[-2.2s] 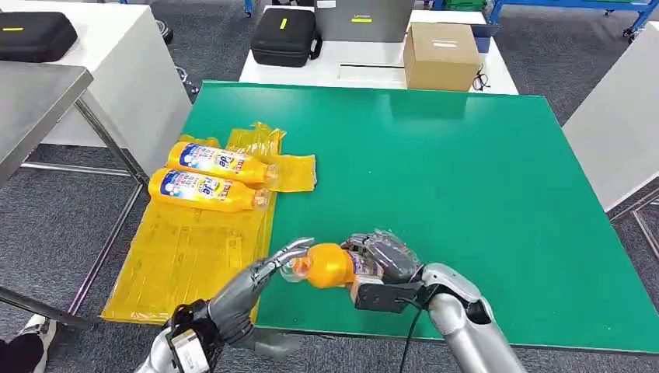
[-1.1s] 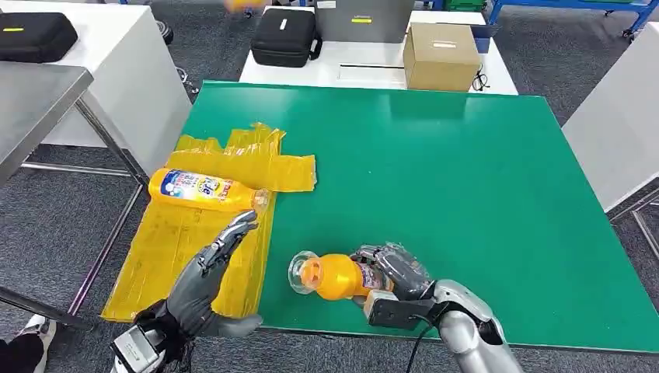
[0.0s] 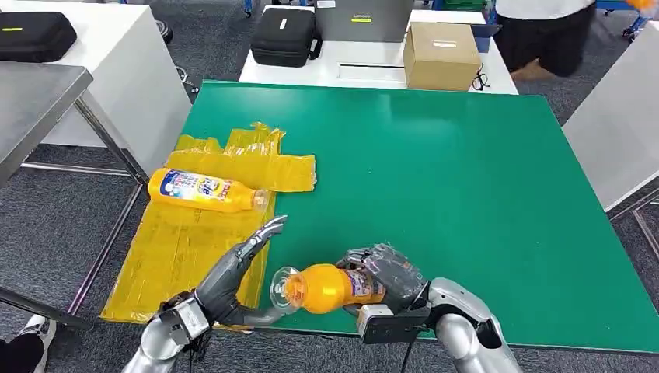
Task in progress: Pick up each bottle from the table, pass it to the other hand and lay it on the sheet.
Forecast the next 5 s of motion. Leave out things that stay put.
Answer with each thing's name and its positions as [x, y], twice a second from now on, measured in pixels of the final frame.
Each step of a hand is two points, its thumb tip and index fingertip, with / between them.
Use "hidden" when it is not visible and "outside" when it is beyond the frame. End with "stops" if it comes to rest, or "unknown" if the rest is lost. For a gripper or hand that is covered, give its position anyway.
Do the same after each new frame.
orange juice bottle: [332, 287] [322, 285] [314, 285] [310, 291] [306, 294] [296, 288] [247, 266] [224, 247] [185, 228] [171, 225] [183, 212]
orange juice bottle: [644, 3] hidden [638, 183] [579, 241] [549, 272] [552, 277] [553, 276] [498, 267] [429, 264] stops
left robot hand: [283, 312]/[284, 224] [290, 313]/[296, 226] [298, 319]/[306, 232] [305, 323]/[316, 244] [309, 322]/[310, 285] [303, 315]/[298, 292] [276, 290]/[267, 273] [262, 267]/[254, 245] [220, 244]/[219, 204] [210, 233]/[212, 193] [227, 221]/[221, 160]
right robot hand: [347, 307]/[339, 264] [339, 304]/[327, 258] [331, 303]/[320, 258] [327, 309]/[314, 264] [321, 313]/[310, 262] [321, 313]/[293, 249] [341, 276]/[329, 212] [357, 259]/[353, 195] [403, 253]/[429, 179] stops
person's left hand with wristwatch: outside outside outside [598, 231]/[593, 277] [586, 250]/[572, 297] [598, 254]/[588, 304] [597, 256]/[590, 304] [544, 247]/[540, 294] [474, 243]/[476, 286] [527, 248]/[517, 289] [625, 259]/[613, 268]
person's right hand: outside [602, 53]/[590, 62] [570, 106]/[561, 116] [585, 124]/[573, 126] outside [656, 150]/[651, 151] [633, 148]/[624, 154] [654, 143]/[648, 146] outside outside outside

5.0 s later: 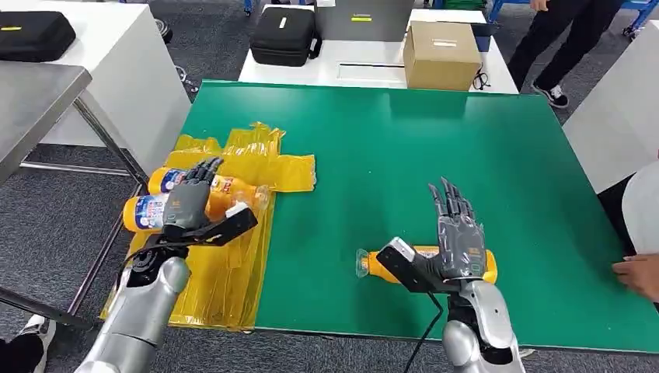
orange juice bottle: [429, 265] [429, 265] [429, 265] [429, 265] [429, 265] [429, 265] [430, 267] [427, 264] [421, 255] [416, 245] [398, 243]
left robot hand: [227, 221]/[221, 160] [245, 213]/[226, 149] [267, 271]/[249, 182] [262, 292]/[244, 205] [262, 287]/[245, 204] [263, 285]/[245, 202] [263, 283]/[245, 201] [262, 281]/[245, 200] [259, 282]/[241, 203] [252, 286]/[233, 209] [246, 292]/[228, 213]
right robot hand: [404, 258]/[429, 184] [397, 263]/[421, 193] [396, 261]/[413, 203] [440, 263]/[444, 207] [453, 262]/[455, 206] [452, 266]/[459, 218] [453, 276]/[460, 229] [449, 279]/[455, 233] [442, 273]/[446, 232] [436, 268]/[439, 232] [429, 271]/[421, 228]
person's left hand with wristwatch: [625, 259]/[613, 268] [596, 262]/[594, 276] [600, 253]/[603, 278] [587, 230]/[591, 252] [611, 260]/[617, 278] [645, 282]/[641, 296] outside outside outside [654, 280]/[650, 294] outside
person's right hand: outside outside outside outside outside [621, 156]/[606, 159] [620, 157]/[609, 161] [616, 158]/[605, 163] [611, 158]/[601, 163] [608, 158]/[598, 163] [603, 159]/[591, 164]

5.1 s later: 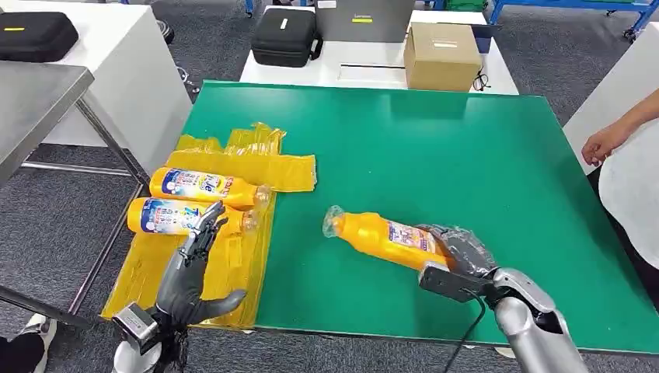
orange juice bottle: [394, 242] [366, 250] [332, 263] [308, 271] [285, 279] [281, 284] [291, 285] [302, 290] [309, 295] [295, 276] [256, 241]
left robot hand: [245, 294]/[227, 214] [254, 296]/[243, 216] [265, 291]/[258, 211] [270, 291]/[264, 201] [303, 312]/[305, 227] [307, 322]/[315, 236] [305, 327]/[312, 237] [308, 326]/[320, 258] [312, 329]/[324, 279] [302, 315]/[315, 269] [274, 276]/[286, 228]
right robot hand: [427, 272]/[417, 228] [394, 286]/[386, 233] [361, 299]/[352, 242] [341, 309]/[329, 247] [320, 312]/[307, 250] [313, 309]/[300, 248] [317, 309]/[306, 250] [327, 314]/[318, 256] [333, 317]/[319, 254] [333, 315]/[318, 245] [349, 292]/[348, 219]
person's left hand with wristwatch: outside [657, 295]/[654, 304] [653, 299]/[654, 313] outside [613, 134]/[615, 148] [593, 111]/[596, 127] [540, 36]/[542, 53] outside outside outside outside
person's right hand: [601, 159]/[590, 164] [613, 159]/[601, 164] outside outside outside outside [544, 47]/[535, 53] [507, 17]/[496, 22] [483, 6]/[472, 12] [475, 7]/[466, 13] [477, 7]/[468, 11]

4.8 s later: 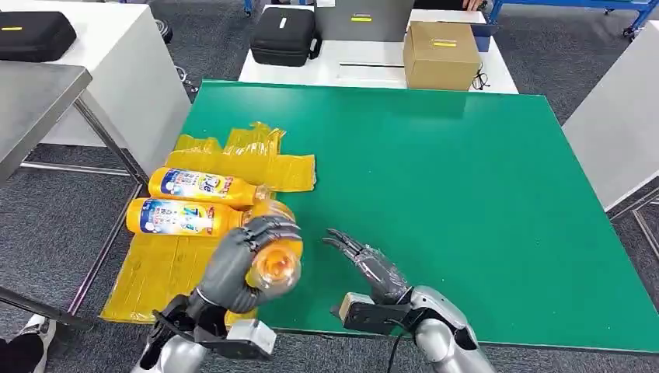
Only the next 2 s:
orange juice bottle: [272, 243] [232, 237] [217, 240] [194, 241] [179, 241]
left robot hand: [282, 287]/[301, 237] [263, 260]/[264, 215] [254, 258]/[248, 216] [233, 253]/[230, 212] [219, 250]/[218, 209]
right robot hand: [333, 310]/[323, 239] [373, 264]/[386, 190] [400, 256]/[424, 188] [409, 254]/[436, 189] [411, 254]/[440, 191]

